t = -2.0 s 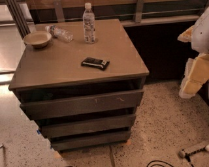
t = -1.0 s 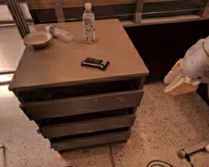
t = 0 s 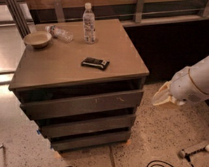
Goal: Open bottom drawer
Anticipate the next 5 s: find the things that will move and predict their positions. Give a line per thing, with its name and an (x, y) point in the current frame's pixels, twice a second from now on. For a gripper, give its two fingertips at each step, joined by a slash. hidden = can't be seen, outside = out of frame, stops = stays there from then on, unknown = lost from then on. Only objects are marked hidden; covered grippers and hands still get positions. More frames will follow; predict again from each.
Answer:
robot gripper with yellow fingers: (153, 101)/(153, 104) (148, 110)/(149, 113) (135, 126)/(136, 129) (129, 135)/(130, 138) (126, 140)/(126, 143) (121, 143)/(121, 146) (113, 147)/(114, 151) (113, 150)/(114, 153) (113, 151)/(114, 156) (114, 143)/(119, 164) (115, 138)/(120, 166)

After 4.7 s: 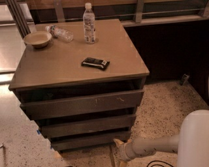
robot gripper with yellow fingers: (114, 140)/(120, 166) (114, 138)/(120, 166) (113, 135)/(117, 164) (111, 131)/(114, 160) (113, 130)/(115, 157) (113, 130)/(115, 155) (114, 130)/(115, 154) (114, 130)/(115, 154) (114, 130)/(115, 154) (114, 131)/(115, 155) (114, 131)/(115, 156)

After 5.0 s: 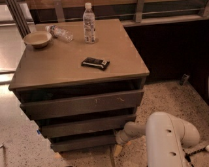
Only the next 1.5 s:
dark gray wooden drawer: (91, 141) (91, 143) (92, 145) (92, 146)
robot gripper with yellow fingers: (114, 131)/(115, 156) (114, 134)/(117, 160) (116, 137)/(119, 164) (116, 139)/(120, 166)

